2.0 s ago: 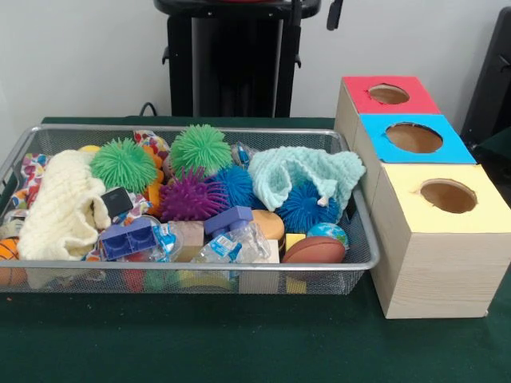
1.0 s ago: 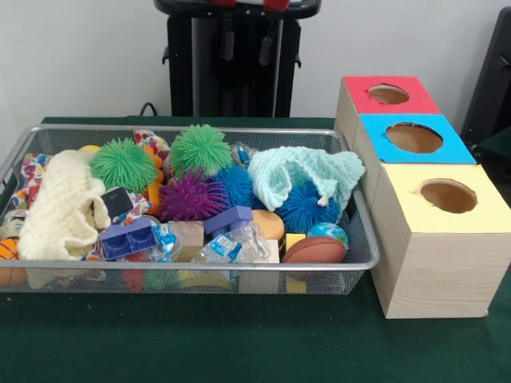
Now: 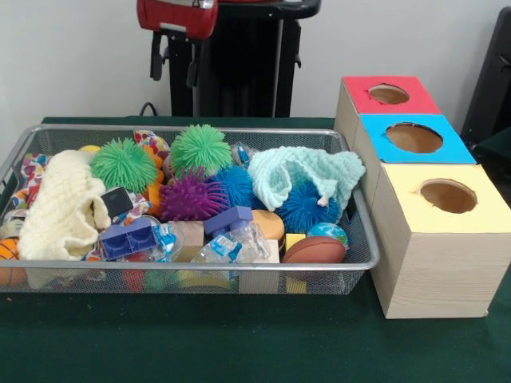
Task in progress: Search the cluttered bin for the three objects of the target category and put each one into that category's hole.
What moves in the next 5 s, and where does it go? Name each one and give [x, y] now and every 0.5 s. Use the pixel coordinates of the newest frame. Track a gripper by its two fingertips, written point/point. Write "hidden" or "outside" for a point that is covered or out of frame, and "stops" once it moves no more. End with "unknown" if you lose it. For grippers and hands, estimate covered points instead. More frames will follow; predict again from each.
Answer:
gripper: [186, 84]/[157, 79] [174, 96]/[147, 92] [183, 119]/[157, 116] [188, 123]/[162, 120] [177, 130]/[150, 127] [166, 140]/[138, 138] [176, 152]/[149, 151] [182, 153]/[156, 152] [174, 148]/[149, 147] [165, 143]/[140, 141] [162, 150]/[137, 148]

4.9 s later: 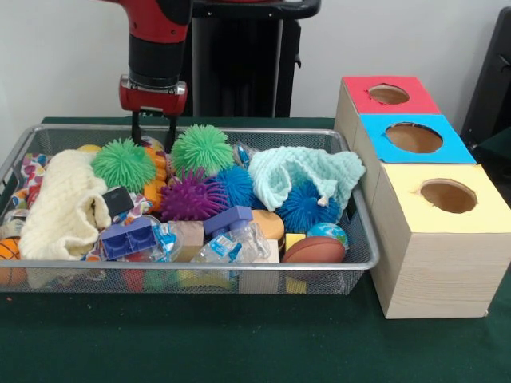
gripper: [162, 147]/[137, 145] [160, 158]/[136, 156] [147, 162]/[147, 162] [150, 134]/[150, 134] [146, 94]/[146, 94] [154, 82]/[154, 82] [177, 96]/[156, 93] [185, 107]/[159, 104] [189, 116]/[164, 114] [180, 118]/[154, 116] [170, 122]/[145, 120]

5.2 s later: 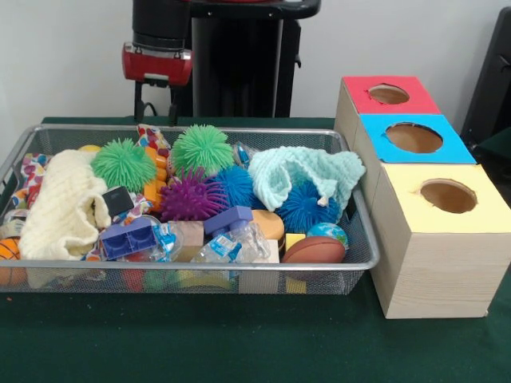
crumpled polka-dot paper: [151, 146] [151, 146] [151, 147] [154, 157] [156, 161] [155, 153] stops
gripper: [167, 124]/[141, 122] [160, 138]/[134, 136] [165, 149]/[140, 148] [153, 155]/[147, 155] [155, 160]/[155, 160] [151, 144]/[151, 144] [139, 121]/[139, 121] [158, 123]/[130, 120] [169, 129]/[142, 127] [191, 136]/[166, 136] [193, 141]/[168, 141]

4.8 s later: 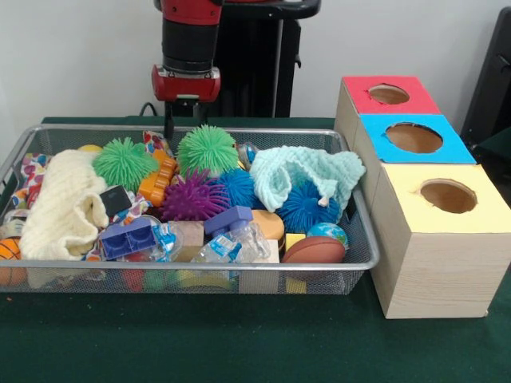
crumpled polka-dot paper: [154, 150] [154, 150] [154, 150] [154, 150] [154, 150] [154, 150] [154, 150] [152, 154] [148, 156] [144, 157] [146, 153]
gripper: [195, 138]/[171, 139] [191, 141]/[167, 141] [181, 133]/[156, 132] [177, 128]/[152, 127] [173, 135]/[148, 133] [171, 138]/[147, 137] [168, 142]/[144, 140] [163, 159]/[138, 158] [157, 164]/[133, 163] [137, 161]/[137, 161] [144, 159]/[144, 159]

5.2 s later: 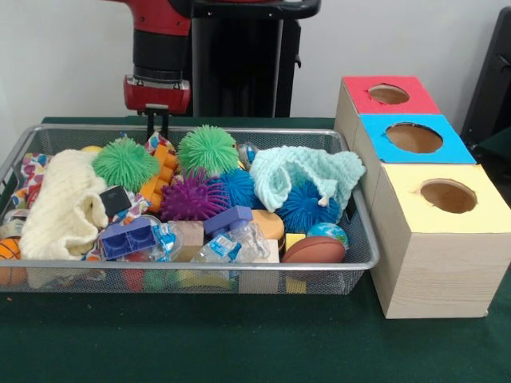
crumpled polka-dot paper: [148, 150] [158, 127] [170, 102] [190, 77] [226, 55] [288, 41] [338, 49] [367, 66] [400, 90] [424, 114] [433, 125]
gripper: [152, 152]/[152, 152] [171, 122]/[171, 122] [183, 93]/[183, 93] [202, 67]/[202, 67] [239, 43]/[239, 43] [305, 27]/[305, 27] [350, 34]/[350, 34] [380, 51]/[380, 51] [411, 75]/[411, 75] [435, 96]/[435, 96] [446, 108]/[446, 108]

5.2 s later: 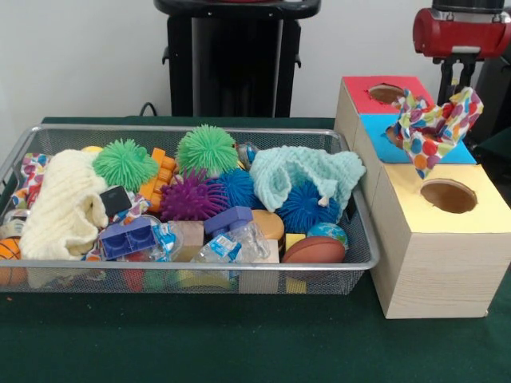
crumpled polka-dot paper: [436, 129] [445, 144] [454, 161] [447, 179] [440, 189] [445, 191] [449, 194] [450, 197] stops
gripper: [446, 112]/[446, 112] [456, 126]/[456, 126] [469, 141]/[469, 141] [457, 162]/[457, 162] [435, 180]/[435, 180] [434, 184]/[434, 184] [440, 196]/[440, 196] [436, 218]/[436, 218] [439, 224]/[439, 224] [444, 231]/[438, 230] [443, 230]/[435, 229]

